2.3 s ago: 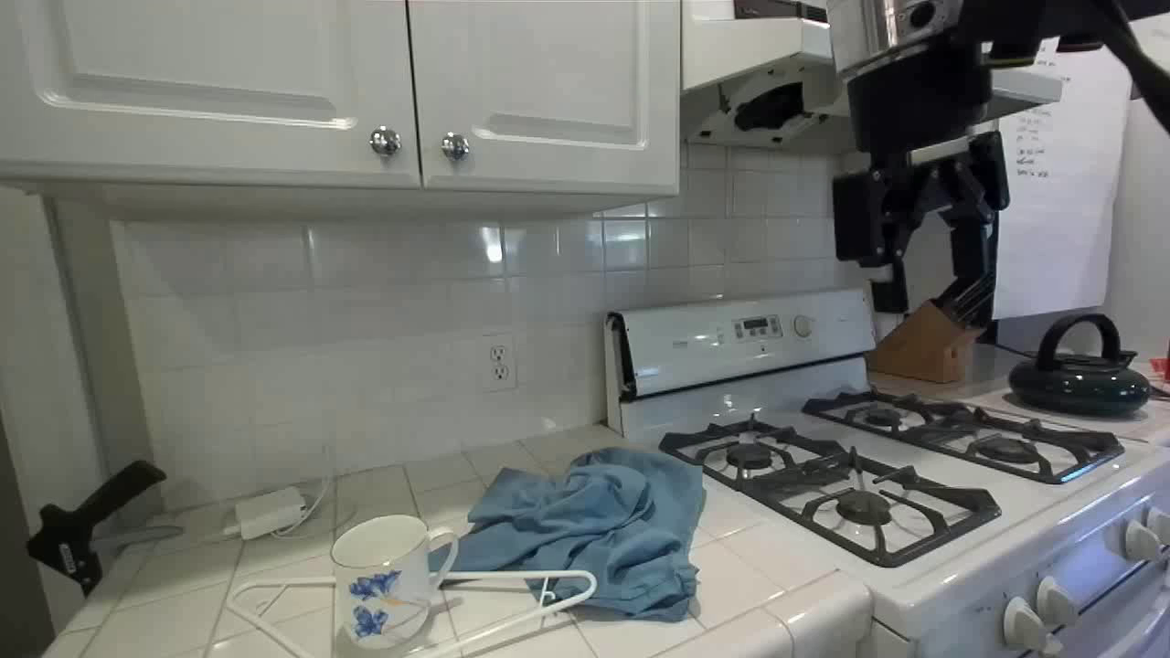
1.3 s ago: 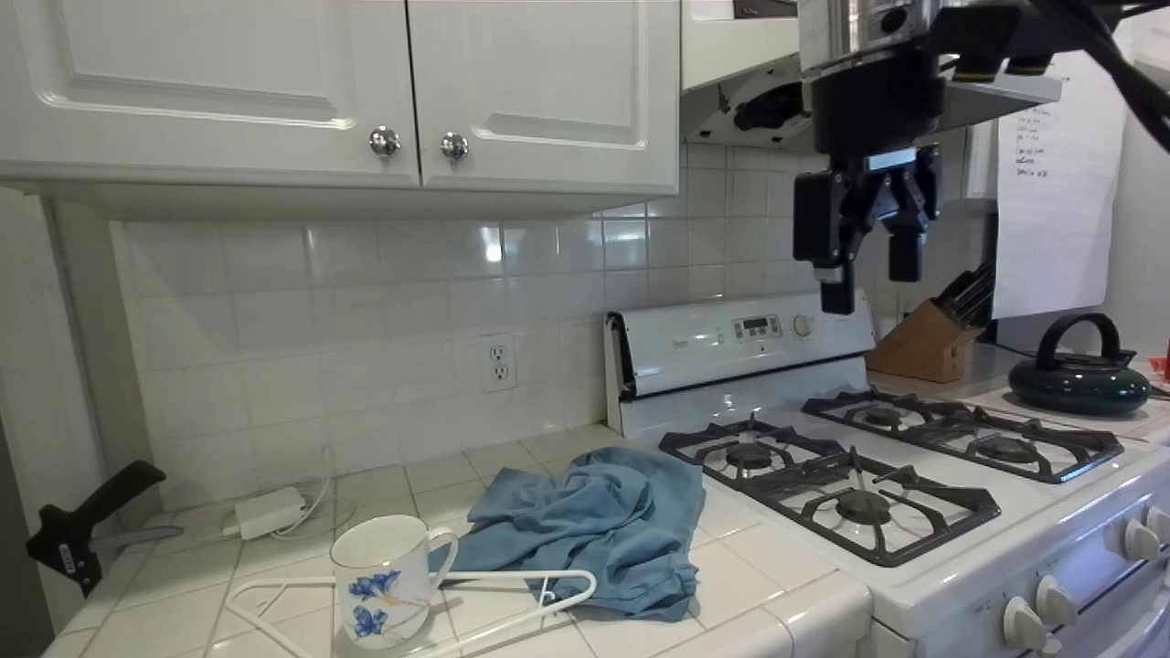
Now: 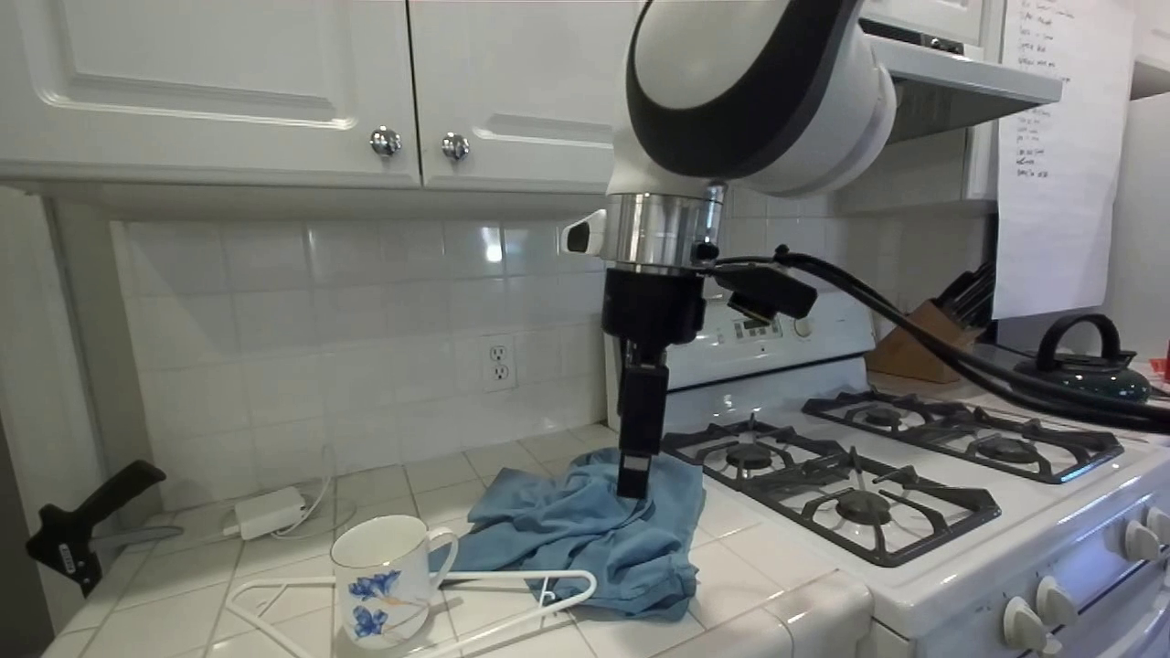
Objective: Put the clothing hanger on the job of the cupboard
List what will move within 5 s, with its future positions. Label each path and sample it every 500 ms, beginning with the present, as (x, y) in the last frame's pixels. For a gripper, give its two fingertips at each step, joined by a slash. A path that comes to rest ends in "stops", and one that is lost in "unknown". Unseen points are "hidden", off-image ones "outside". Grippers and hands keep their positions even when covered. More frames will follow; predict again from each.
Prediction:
gripper: (631, 448)/(630, 493) (606, 462)/(603, 510) (599, 486)/(603, 539) (573, 528)/(590, 589) (510, 561)/(529, 628) (493, 588)/(510, 656) (488, 620)/outside (487, 620)/outside (488, 626)/(493, 646) (491, 635)/(496, 656) (486, 635)/(487, 641)

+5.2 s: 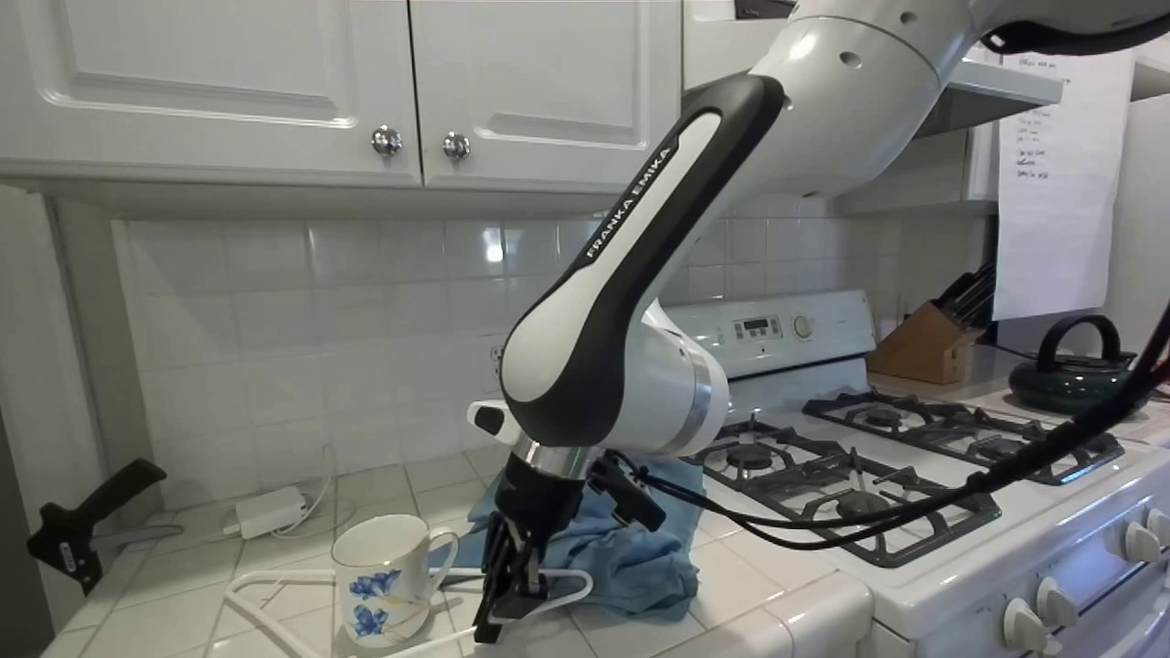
white plastic clothes hanger: (388, 620) (380, 602) (374, 581) (368, 567) (351, 546) (340, 528) (333, 501) (354, 457) (417, 389) (461, 360) (502, 345)
gripper: (483, 632)/(484, 639) (471, 612)/(473, 618) (468, 587)/(470, 592) (461, 572)/(463, 577) (449, 552)/(450, 557) (441, 534)/(443, 540) (431, 507)/(432, 512) (462, 471)/(462, 473) (503, 419)/(504, 419) (548, 382)/(550, 378) (591, 363)/(592, 357)

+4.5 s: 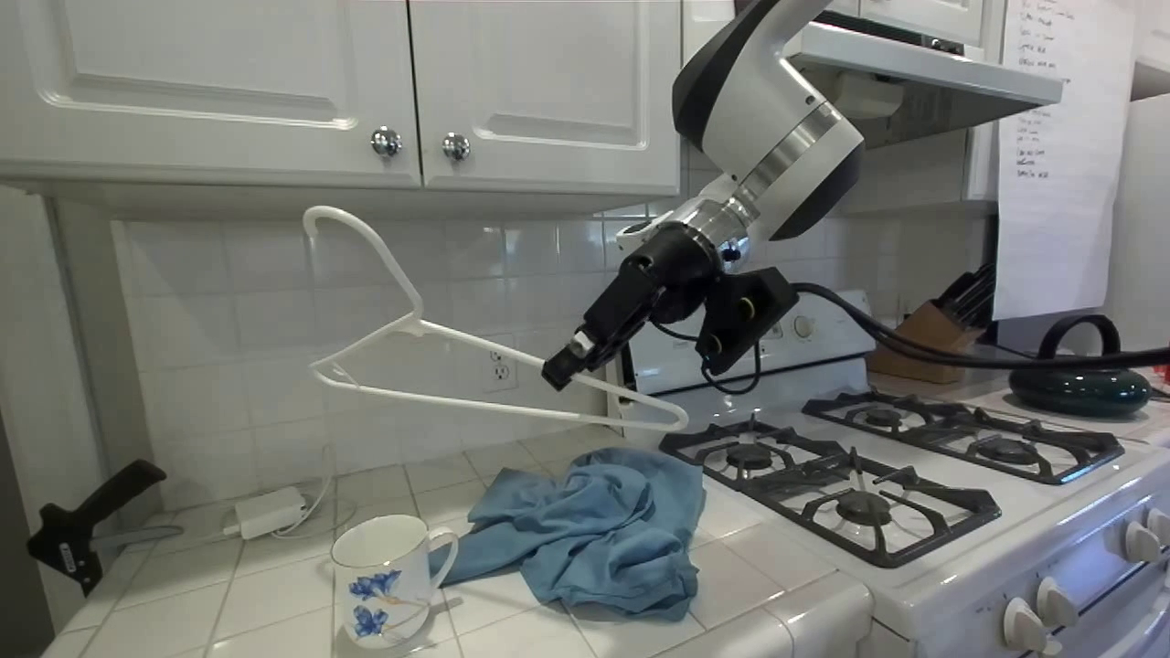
white plastic clothes hanger: (464, 358) (503, 344) (524, 337) (540, 304) (532, 302) (541, 299) (546, 267) (543, 239) (535, 229) (530, 226) (523, 223)
gripper: (552, 381)/(553, 376) (592, 363)/(594, 357) (602, 359)/(603, 353) (625, 320)/(628, 313) (608, 320)/(610, 314) (615, 322)/(618, 316) (623, 282)/(626, 276) (613, 243)/(617, 237) (612, 221)/(616, 214) (613, 222)/(617, 215) (608, 207)/(612, 200)

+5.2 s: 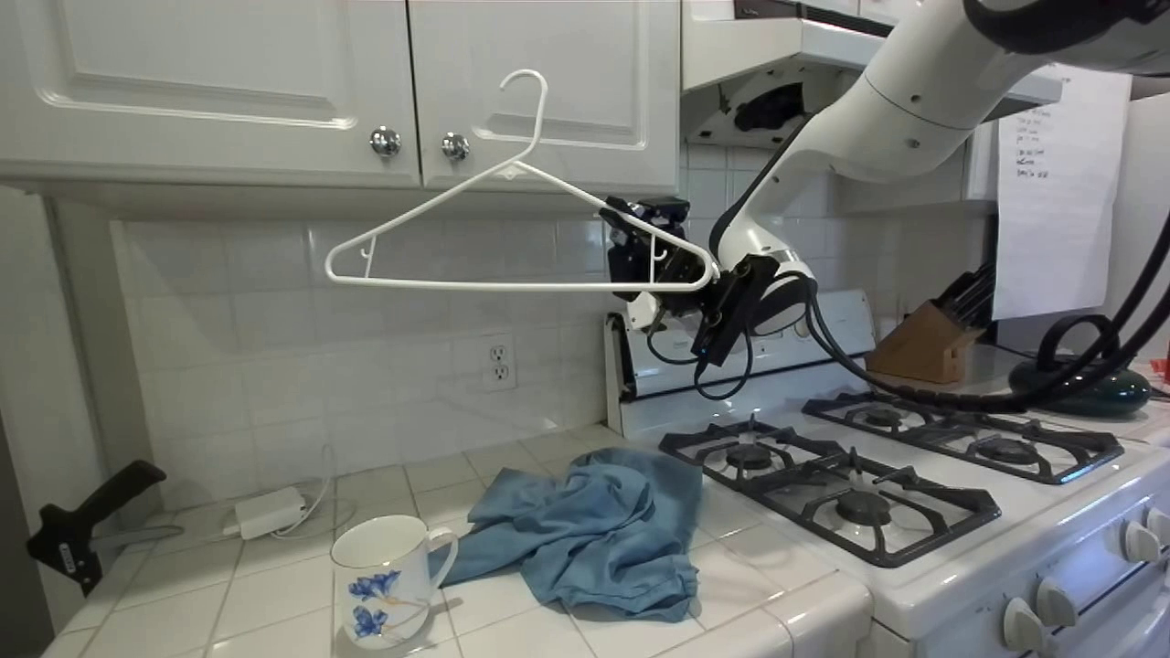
white plastic clothes hanger: (519, 221) (522, 227) (516, 236) (502, 245) (490, 253) (482, 251) (476, 255) (471, 261) (480, 271) (485, 283) (473, 284)
gripper: (610, 208)/(614, 201) (611, 210)/(614, 203) (611, 227)/(615, 221) (600, 230)/(603, 224) (589, 234)/(593, 228) (584, 225)/(586, 219) (580, 227)/(583, 222) (574, 232)/(576, 226) (573, 239)/(580, 220) (570, 247)/(590, 196) (577, 297)/(595, 228)

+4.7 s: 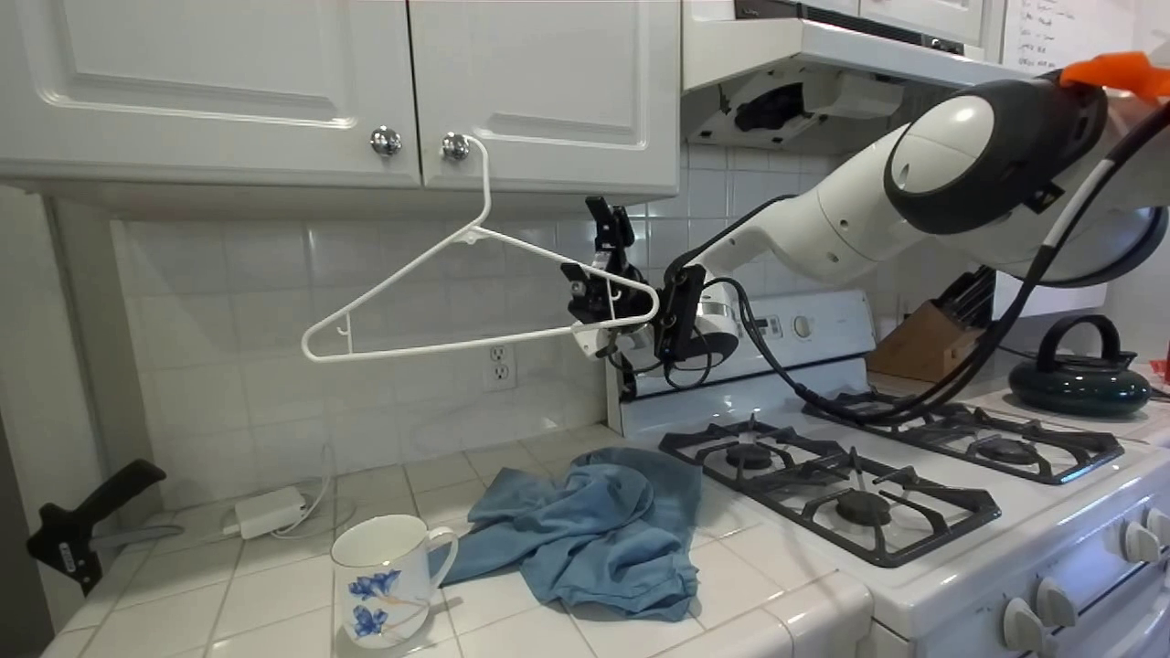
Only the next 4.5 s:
white plastic clothes hanger: (479, 285) (468, 283) (457, 281) (454, 283) (431, 283) (432, 284) (433, 285) (441, 285) (442, 286) (454, 287)
gripper: (572, 262)/(594, 201) (573, 314)/(593, 242) (543, 318)/(569, 252) (533, 328)/(554, 280) (533, 325)/(542, 293) (540, 314)/(539, 291) (561, 301)/(549, 282) (647, 326)/(622, 312) (702, 346)/(664, 335) (741, 389)/(687, 384)

